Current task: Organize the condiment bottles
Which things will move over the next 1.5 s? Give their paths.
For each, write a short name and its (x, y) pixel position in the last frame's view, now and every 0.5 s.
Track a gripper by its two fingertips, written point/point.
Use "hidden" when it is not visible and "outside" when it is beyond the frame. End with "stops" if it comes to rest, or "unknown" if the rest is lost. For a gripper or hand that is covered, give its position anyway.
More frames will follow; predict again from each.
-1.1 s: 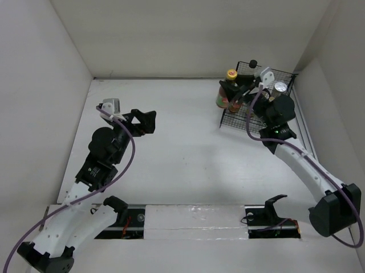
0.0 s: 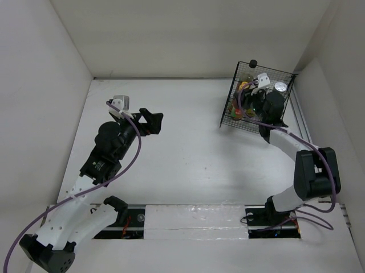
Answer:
yellow-capped red sauce bottle: (239, 104) (236, 108) stops
robot's right gripper: (234, 92)/(242, 90) (230, 99)/(237, 96) (230, 93)/(249, 89) (235, 92)/(256, 87)

